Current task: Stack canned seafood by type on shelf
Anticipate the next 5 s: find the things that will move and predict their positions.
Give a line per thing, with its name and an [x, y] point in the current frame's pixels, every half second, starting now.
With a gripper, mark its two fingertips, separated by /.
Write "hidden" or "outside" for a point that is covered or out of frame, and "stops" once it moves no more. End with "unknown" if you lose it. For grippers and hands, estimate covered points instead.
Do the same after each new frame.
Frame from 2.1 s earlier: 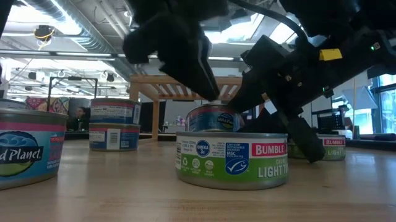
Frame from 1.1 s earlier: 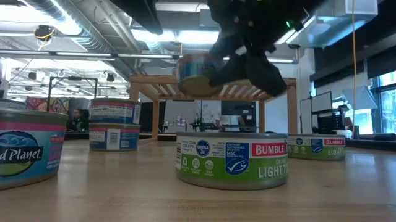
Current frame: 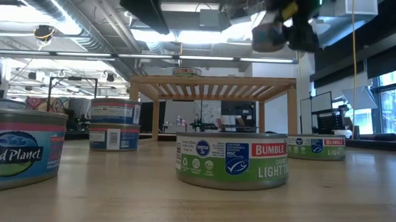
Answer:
blue Wild Planet can: [269, 38] [274, 53] [249, 60] [248, 66] [247, 69] [246, 71] stops
robot's left gripper: [167, 34]/[163, 33] [169, 37]/[165, 36] [171, 38]/[169, 37] [171, 38]/[168, 37] [171, 38]/[168, 37] [171, 38]/[168, 37] [171, 38]/[168, 37] [164, 43]/[161, 42] [176, 32]/[174, 28] [181, 25]/[176, 17] [143, 44]/[139, 35]
robot's right gripper: [273, 43]/[271, 29] [279, 58]/[276, 46] [255, 64]/[252, 54] [255, 75]/[250, 65] [255, 79]/[248, 65] [251, 75]/[244, 62] [252, 69]/[246, 56] [258, 63]/[252, 52] [274, 48]/[267, 37] [290, 49]/[280, 40] [285, 50]/[270, 49]

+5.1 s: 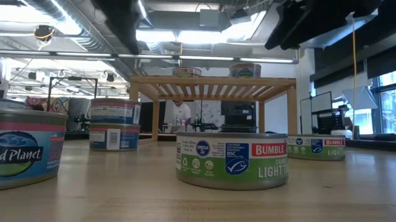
blue Wild Planet can: [115, 112] [115, 112] [115, 112] [115, 112] [116, 112] [117, 112] [118, 112] [123, 112] [123, 112] [123, 110] [124, 108]
robot's left gripper: [135, 54]/[133, 47] [117, 83]/[114, 81] [122, 86]/[119, 85] [123, 93]/[119, 94] [121, 102]/[118, 104] [117, 108]/[115, 110] [116, 109]/[115, 110] [122, 104]/[122, 104] [122, 103]/[122, 103] [123, 103]/[123, 103] [124, 94]/[124, 94]
robot's right gripper: [281, 49]/[266, 48] [231, 52]/[221, 40] [162, 103]/[163, 83] [139, 117]/[144, 96] stops

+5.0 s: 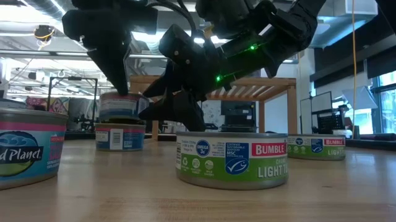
blue Wild Planet can: [124, 108] [124, 107] [125, 106] [132, 105] [137, 102] [138, 99] [139, 88] [152, 46] [199, 21] [238, 20] [266, 28]
robot's left gripper: [124, 94]/[124, 94] [125, 92]/[125, 92] [129, 91]/[129, 91] [137, 83]/[137, 83] [139, 80]/[139, 80] [136, 81]/[135, 79] [100, 60]/[97, 57] [104, 49]/[102, 46] [108, 48]/[106, 45] [125, 39]/[124, 35] [133, 35]/[133, 30]
robot's right gripper: [139, 117]/[143, 96] [139, 117]/[140, 93] [138, 120]/[140, 95] [139, 121]/[140, 96] [142, 117]/[143, 99] [142, 118]/[143, 99] [144, 102]/[145, 85] [155, 59]/[157, 46] [199, 28]/[199, 17] [247, 17]/[246, 7] [269, 30]/[268, 23]

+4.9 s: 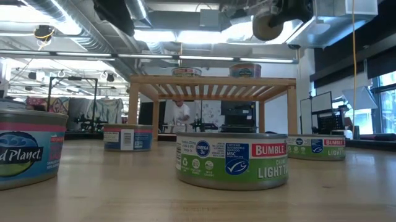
blue Wild Planet can: [268, 25] [257, 41] [244, 53] [244, 54] [245, 55] [245, 56] [246, 57] stops
robot's left gripper: [133, 34]/[132, 29] [134, 35]/[133, 30] [136, 33]/[135, 28] [136, 33]/[135, 28] [136, 33]/[135, 28] [136, 33]/[135, 28] [136, 33]/[135, 28] [136, 33]/[135, 28] [136, 33]/[135, 28] [138, 32]/[137, 26] [139, 30]/[139, 24]
robot's right gripper: [269, 25]/[269, 18] [257, 41]/[255, 35] [245, 60]/[242, 53] [247, 63]/[243, 55] [248, 64]/[244, 55] [254, 70]/[247, 58] [256, 68]/[249, 56] [262, 62]/[254, 53] [268, 64]/[259, 55] [278, 50]/[272, 42] [293, 29]/[286, 32]

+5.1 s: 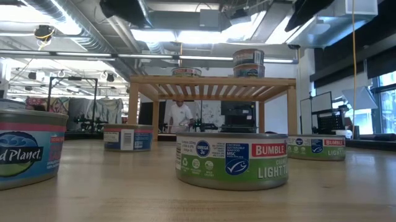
green Bumble Bee can: [232, 160] [232, 160] [232, 160] [232, 160] [232, 160] [232, 160] [232, 160] [234, 160] [238, 159] [239, 156] [239, 153]
robot's left gripper: [144, 26]/[144, 20] [165, 8]/outside [193, 2]/outside [210, 8]/outside [212, 79]/[194, 69] [213, 118]/[197, 122] [208, 124]/[193, 129] [201, 131]/[185, 139] [209, 147]/[203, 152] [216, 144]/[216, 145] [233, 135]/[233, 135]
robot's right gripper: [294, 25]/[286, 32] [298, 23]/[284, 36] [321, 1]/[291, 26] outside/[280, 21] [324, 60]/[274, 58] [327, 86]/[278, 68] [326, 92]/[278, 72] [326, 92]/[278, 72] [326, 92]/[277, 72] [342, 94]/[284, 75] [330, 132]/[277, 101]

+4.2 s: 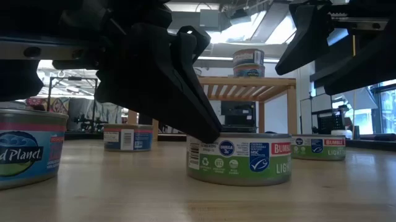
green Bumble Bee can: [239, 158] [239, 155] [238, 151] [238, 147] [253, 137] [259, 133] [267, 129] [271, 126] [268, 125] [251, 97] [221, 62]
robot's left gripper: [207, 149]/[205, 151] [224, 140]/[224, 140] [237, 133]/[237, 133] [247, 125]/[247, 125] [267, 106]/[267, 106] [270, 102]/[270, 102] [279, 91]/[279, 91] [280, 87]/[280, 87] [273, 72]/[281, 64] [197, 33]/[198, 21] [144, 8]/[141, 1]
robot's right gripper: [327, 92]/[278, 72] [343, 96]/[284, 77] [319, 145]/[272, 109] [301, 149]/[264, 110] [295, 143]/[262, 105] [305, 153]/[266, 113] [285, 158]/[261, 118] [280, 148]/[268, 129] [279, 149]/[267, 129] [271, 131]/[259, 112] [228, 86]/[221, 69]

